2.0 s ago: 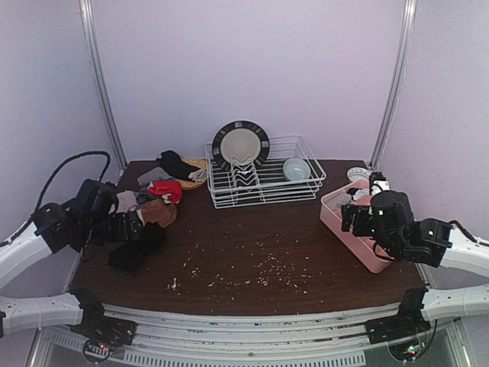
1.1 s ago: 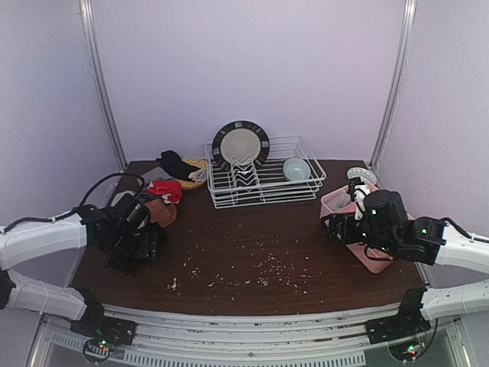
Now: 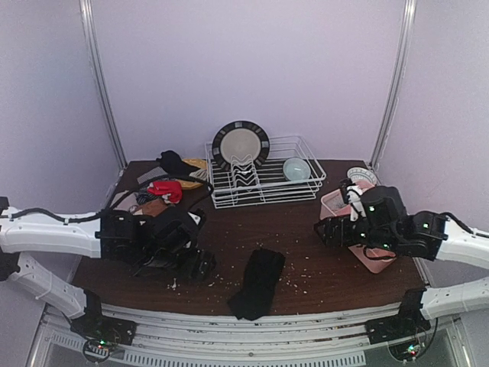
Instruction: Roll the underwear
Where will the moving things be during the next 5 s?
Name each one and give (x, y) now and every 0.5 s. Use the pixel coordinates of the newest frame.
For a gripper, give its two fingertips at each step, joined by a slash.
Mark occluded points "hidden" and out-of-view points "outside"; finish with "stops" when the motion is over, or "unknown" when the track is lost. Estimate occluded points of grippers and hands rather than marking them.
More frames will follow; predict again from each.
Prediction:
black underwear: (258, 284) (264, 288) (269, 286) (279, 287) (283, 286) (280, 269) (258, 237) (259, 250) (263, 253) (267, 252) (256, 234)
left gripper: (208, 277)/(215, 262) (190, 275)/(195, 262) (215, 274)/(220, 262) (267, 266)/(276, 256) (294, 267)/(301, 258) (270, 249)/(273, 245) (214, 251)/(215, 247) (223, 276)/(226, 269) (227, 279)/(228, 275) (224, 265)/(225, 261) (189, 217)/(189, 214)
right gripper: (321, 239)/(314, 226) (279, 257)/(275, 248) (290, 256)/(288, 251) (309, 268)/(307, 263) (318, 272)/(316, 267) (320, 255)/(319, 251) (307, 261)/(306, 256) (308, 265)/(307, 260) (314, 269)/(314, 264) (322, 262)/(321, 257) (317, 212)/(316, 207)

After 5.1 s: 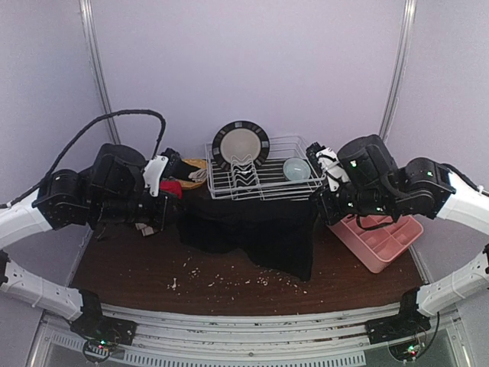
black underwear: (254, 231) (251, 241) (247, 252) (249, 258) (250, 258) (250, 264) (248, 268) (245, 268) (244, 269) (241, 270) (219, 275)
left gripper: (183, 209)/(183, 206) (181, 242)/(184, 235) (180, 275)/(187, 266) (187, 268)/(195, 259) (214, 268)/(219, 259) (213, 282)/(217, 272) (201, 285)/(204, 276) (183, 262)/(184, 257) (183, 258)/(185, 254) (181, 256)/(182, 251) (159, 252)/(159, 248)
right gripper: (316, 203)/(315, 199) (308, 231)/(305, 223) (300, 259)/(296, 248) (293, 270)/(287, 259) (302, 284)/(297, 272) (302, 268)/(297, 257) (279, 265)/(275, 254) (223, 295)/(217, 283) (195, 318)/(190, 310) (199, 321)/(194, 315) (193, 327)/(190, 323)

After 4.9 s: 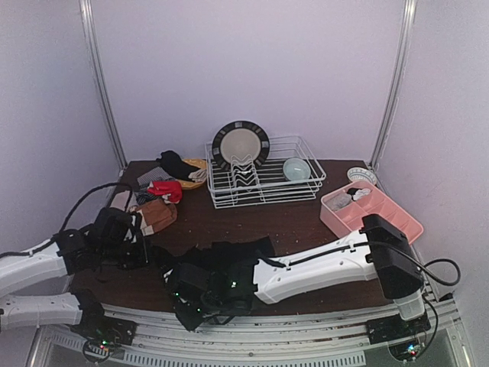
black underwear: (218, 274) (229, 277) (243, 272) (251, 269) (253, 269) (254, 268) (255, 268) (257, 268) (256, 268) (255, 268) (253, 271)
left gripper: (157, 253)/(157, 249) (175, 242)/(176, 238) (220, 237)/(223, 234) (238, 236)/(243, 232) (238, 237)/(246, 229) (235, 243)/(244, 233) (233, 260)/(240, 250) (228, 265)/(231, 260) (228, 263)/(231, 258) (222, 269)/(224, 264) (217, 274)/(218, 269)
right gripper: (189, 329)/(186, 324) (227, 315)/(224, 310) (270, 291)/(269, 286) (285, 282)/(284, 276) (285, 279)/(280, 268) (283, 278)/(277, 265) (279, 276)/(274, 264) (272, 278)/(266, 268) (262, 307)/(256, 298) (264, 304)/(258, 292) (267, 305)/(259, 293)

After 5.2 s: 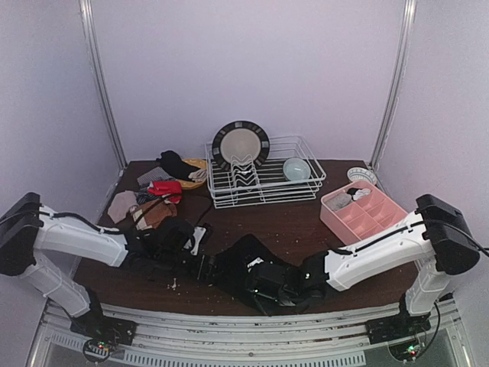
black underwear: (251, 272) (246, 272) (246, 272) (229, 293) (235, 293) (236, 294) (238, 295) (240, 297) (237, 299) (231, 302) (231, 303)
left gripper: (216, 274)/(218, 269) (191, 279)/(199, 268) (185, 282)/(194, 270) (178, 279)/(189, 269) (186, 293)/(195, 283) (200, 307)/(208, 295) (209, 315)/(217, 303) (208, 314)/(216, 303) (204, 310)/(212, 299) (200, 306)/(208, 294) (192, 299)/(201, 287)
right gripper: (266, 314)/(257, 304) (243, 318)/(235, 309) (247, 311)/(239, 303) (245, 295)/(239, 282) (253, 290)/(248, 279) (254, 294)/(249, 282) (253, 300)/(247, 287) (252, 307)/(245, 295) (250, 322)/(241, 309) (238, 342)/(225, 326) (244, 341)/(231, 327)

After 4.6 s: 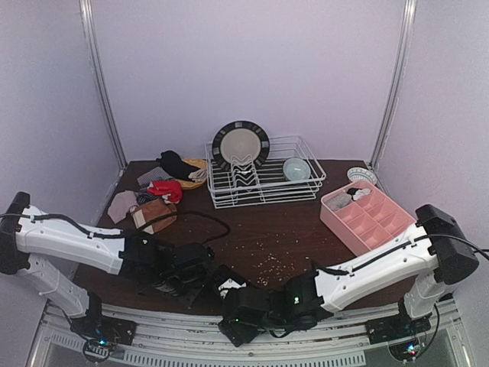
black underwear: (231, 302) (231, 303) (237, 297) (238, 295) (239, 293) (246, 289) (250, 287) (249, 287) (251, 286) (256, 283) (264, 279)
left gripper: (199, 305)/(208, 293) (190, 297)/(199, 286) (208, 282)/(215, 273) (208, 281)/(215, 270) (205, 284)/(213, 272) (212, 291)/(219, 279) (213, 291)/(221, 280) (207, 288)/(214, 276) (224, 283)/(228, 273) (240, 269)/(243, 264) (256, 255)/(259, 250)
right gripper: (235, 345)/(221, 327) (246, 340)/(233, 326) (256, 325)/(246, 313) (263, 315)/(254, 305) (270, 306)/(262, 296) (278, 295)/(273, 287) (278, 292)/(272, 284) (259, 293)/(249, 280) (261, 299)/(252, 286) (275, 306)/(267, 295) (284, 317)/(274, 306)

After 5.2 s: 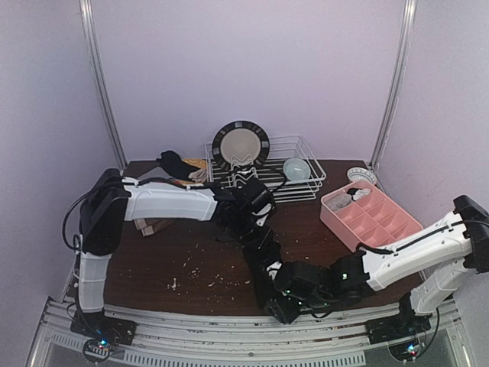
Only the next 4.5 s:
left gripper: (266, 245)/(270, 242) (240, 260)/(248, 245) (257, 265)/(264, 250) (249, 268)/(256, 254) (235, 298)/(243, 282) (230, 298)/(238, 283) (225, 297)/(233, 284) (220, 296)/(227, 284) stops
right gripper: (282, 321)/(270, 308) (295, 286)/(292, 278) (288, 297)/(286, 285) (285, 283)/(281, 271) (283, 259)/(279, 246) (287, 258)/(285, 245) (281, 273)/(280, 259) (265, 292)/(263, 278) (260, 295)/(258, 284) (269, 291)/(267, 285)

